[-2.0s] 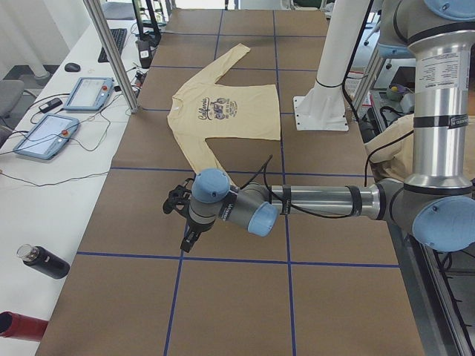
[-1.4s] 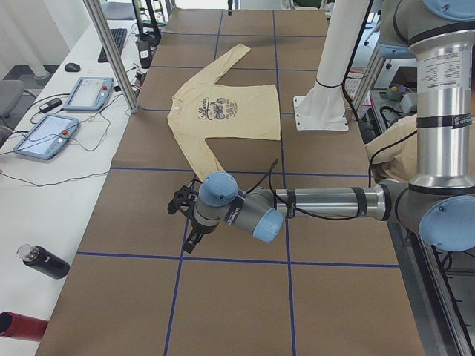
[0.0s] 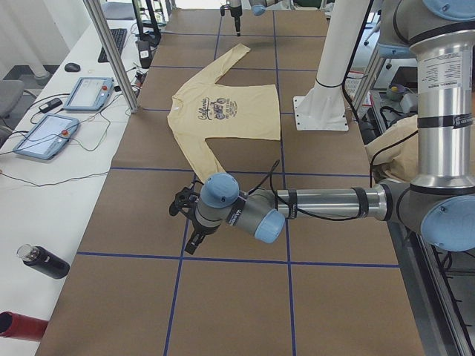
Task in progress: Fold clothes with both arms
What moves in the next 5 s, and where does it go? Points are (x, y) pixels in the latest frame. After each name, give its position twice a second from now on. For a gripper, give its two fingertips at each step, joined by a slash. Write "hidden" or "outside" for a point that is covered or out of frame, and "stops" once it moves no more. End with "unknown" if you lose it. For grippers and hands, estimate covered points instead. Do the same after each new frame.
robot's right gripper: (238, 36)/(238, 30) (236, 43)/(235, 36) (237, 44)/(236, 38) (239, 46)/(239, 40) (242, 46)/(241, 41) (241, 45)/(241, 45) (239, 42)/(239, 42) (227, 39)/(227, 39) (208, 52)/(208, 52) (191, 76)/(191, 76) (191, 96)/(191, 96)

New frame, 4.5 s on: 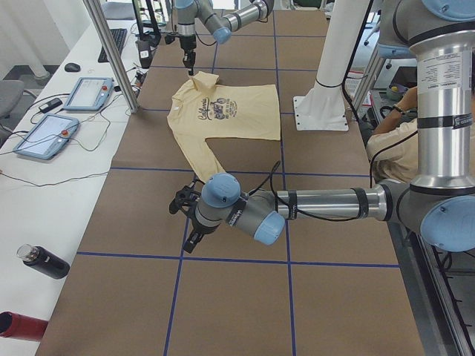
robot's left gripper: (190, 246)/(205, 225) (191, 247)/(206, 225) (191, 247)/(206, 225) (189, 240)/(202, 218) (200, 213)/(209, 191) (219, 211)/(226, 190) (232, 215)/(237, 195) (230, 216)/(234, 201) (229, 217)/(232, 205) stops
robot's right gripper: (191, 77)/(191, 77) (191, 96)/(191, 96) (196, 107)/(196, 107) (196, 113)/(197, 109) (191, 105)/(197, 99) (197, 80)/(203, 76) (203, 66)/(209, 63) stops

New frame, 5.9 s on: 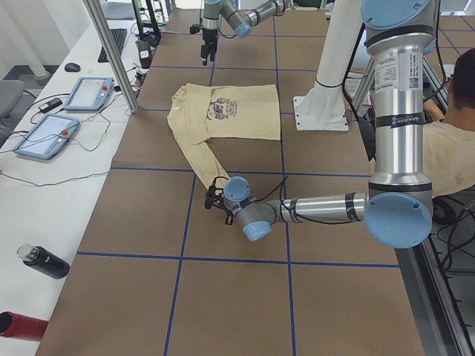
yellow long-sleeve shirt: (219, 122) (219, 122) (219, 121) (220, 119) (221, 117) (222, 114) stops
robot's left gripper: (230, 216)/(232, 209) (231, 213)/(231, 212) (231, 194)/(231, 194) (212, 147)/(212, 146) (200, 91)/(200, 90) (200, 64)/(200, 64) (203, 61)/(203, 61) (206, 63)/(206, 62) (208, 66)/(205, 54) (218, 76)/(214, 58) (223, 94)/(221, 76)
robot's right gripper: (205, 66)/(211, 62) (205, 65)/(211, 61) (207, 61)/(213, 57) (207, 48)/(213, 45) (208, 44)/(214, 41) (208, 42)/(213, 39) (208, 42)/(213, 39) (208, 43)/(213, 39) (208, 43)/(214, 39) (219, 59)/(226, 56) (251, 77)/(258, 72)

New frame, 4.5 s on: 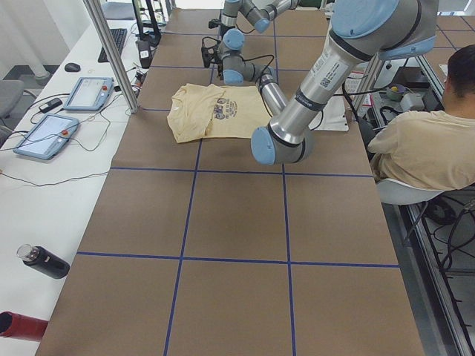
robot's left gripper: (218, 76)/(214, 59) (223, 94)/(221, 76) (224, 97)/(222, 79) (224, 97)/(222, 79) (224, 98)/(222, 80) (224, 98)/(222, 80) (224, 98)/(222, 80) (224, 98)/(222, 81) (238, 111)/(233, 95) (267, 129)/(260, 116) (277, 139)/(271, 129)
robot's right gripper: (219, 60)/(226, 56) (251, 77)/(258, 72) (265, 85)/(273, 80) (268, 86)/(275, 82) (268, 86)/(275, 82) (268, 87)/(275, 83) (269, 87)/(274, 84) (271, 86)/(271, 85) (273, 82)/(273, 82) stops

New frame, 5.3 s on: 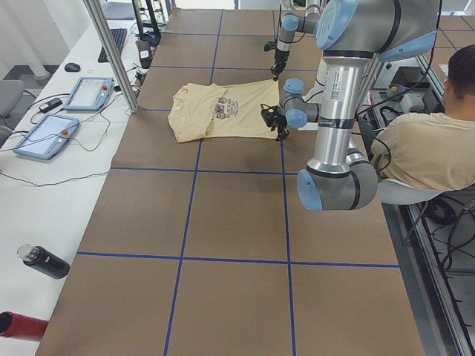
yellow long-sleeve shirt: (225, 111) (225, 111) (225, 111) (225, 111) (225, 111) (225, 111) (228, 109) (229, 108) (225, 110) (220, 111) (213, 112)
robot's left gripper: (277, 140)/(272, 131) (280, 141)/(276, 132) (282, 140)/(278, 133) (281, 139)/(279, 135) (280, 139)/(279, 136) (280, 138)/(280, 138) (283, 128)/(283, 128) (294, 112)/(294, 112) (282, 107)/(282, 107) (248, 108)/(248, 108) (224, 113)/(224, 113)
robot's right gripper: (274, 80)/(274, 80) (274, 80)/(274, 80) (274, 80)/(274, 80) (274, 80)/(274, 80) (274, 80)/(274, 80) (274, 80)/(274, 80) (275, 80)/(275, 80) (280, 73)/(280, 73) (271, 68)/(272, 68) (238, 65)/(238, 65) (211, 63)/(211, 63)

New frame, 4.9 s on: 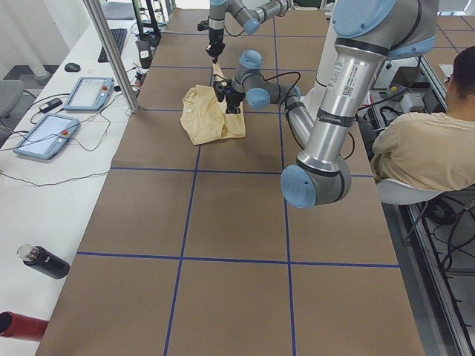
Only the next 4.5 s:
robot's left gripper: (227, 113)/(227, 113) (209, 117)/(209, 117) (196, 128)/(196, 127) (192, 134)/(192, 134) (189, 137)/(189, 137) (189, 137)/(189, 137) (189, 139)/(187, 134) (189, 130)/(187, 122) (192, 128)/(189, 119) (192, 128)/(190, 119)
robot's right gripper: (215, 63)/(215, 63) (197, 67)/(197, 67) (191, 75)/(191, 75) (190, 81)/(190, 81) (190, 82)/(190, 82) (187, 84)/(191, 81) (182, 83)/(191, 77) (195, 77)/(205, 72) (213, 76)/(224, 74) (219, 76)/(231, 74)

